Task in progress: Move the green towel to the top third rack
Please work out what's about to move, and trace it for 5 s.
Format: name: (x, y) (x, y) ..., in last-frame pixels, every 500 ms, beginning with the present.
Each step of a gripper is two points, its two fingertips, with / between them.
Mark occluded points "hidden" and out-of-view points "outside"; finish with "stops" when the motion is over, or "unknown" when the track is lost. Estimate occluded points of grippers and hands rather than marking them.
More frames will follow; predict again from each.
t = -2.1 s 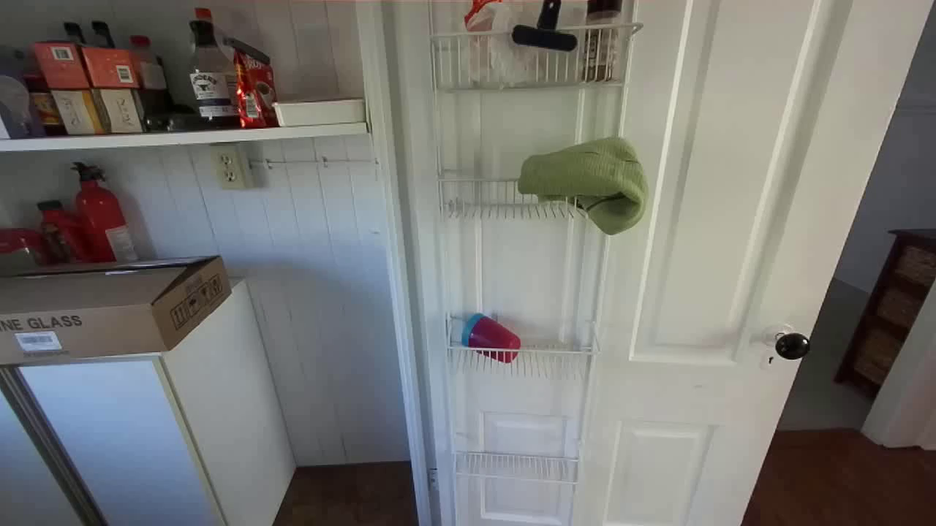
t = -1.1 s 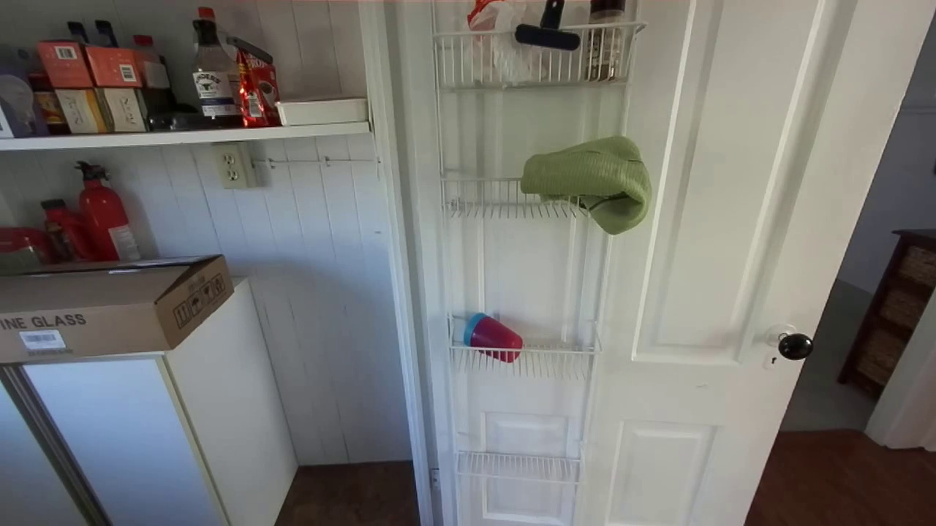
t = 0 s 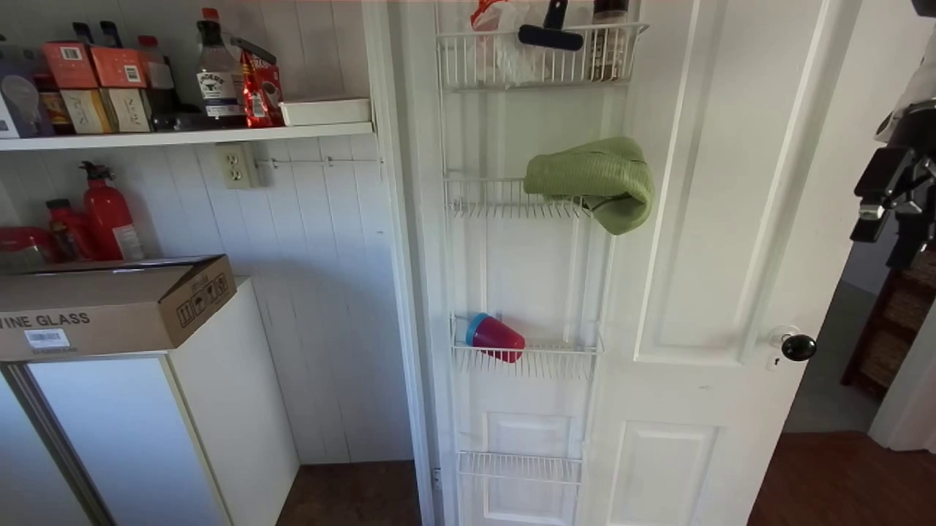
green towel: (598, 180) (598, 180) (598, 180) (598, 180) (598, 180) (599, 180) (604, 182) (618, 188) (666, 222) (744, 302) (747, 329)
gripper: (900, 267)/(864, 242) (770, 252)/(744, 210) (696, 227)/(676, 178) (676, 217)/(661, 162) (654, 193)/(646, 133) (629, 190)/(624, 158) (627, 185)/(625, 171) (653, 187)/(652, 177) (689, 210)/(687, 200) (751, 277)/(746, 267) (757, 294)/(751, 284)

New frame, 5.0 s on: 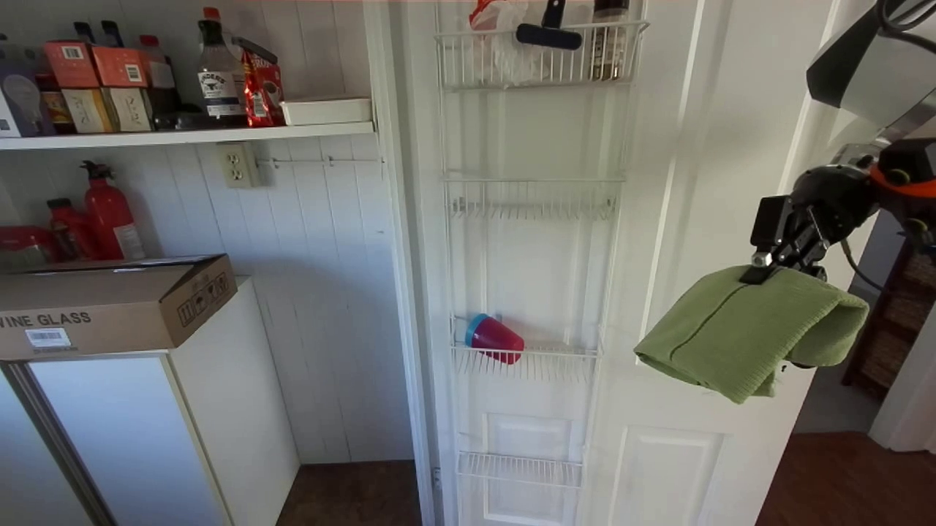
green towel: (747, 329) (706, 342) (638, 338) (612, 322) (594, 314) (584, 326) (579, 335) stops
gripper: (757, 294)/(751, 284) (715, 317)/(711, 307) (654, 315)/(652, 306) (625, 301)/(625, 292) (610, 295)/(609, 286) (597, 314)/(596, 306) (594, 326)/(592, 319) (597, 331)/(588, 304) (609, 332)/(596, 290) (638, 330)/(617, 289) (695, 311)/(662, 277)

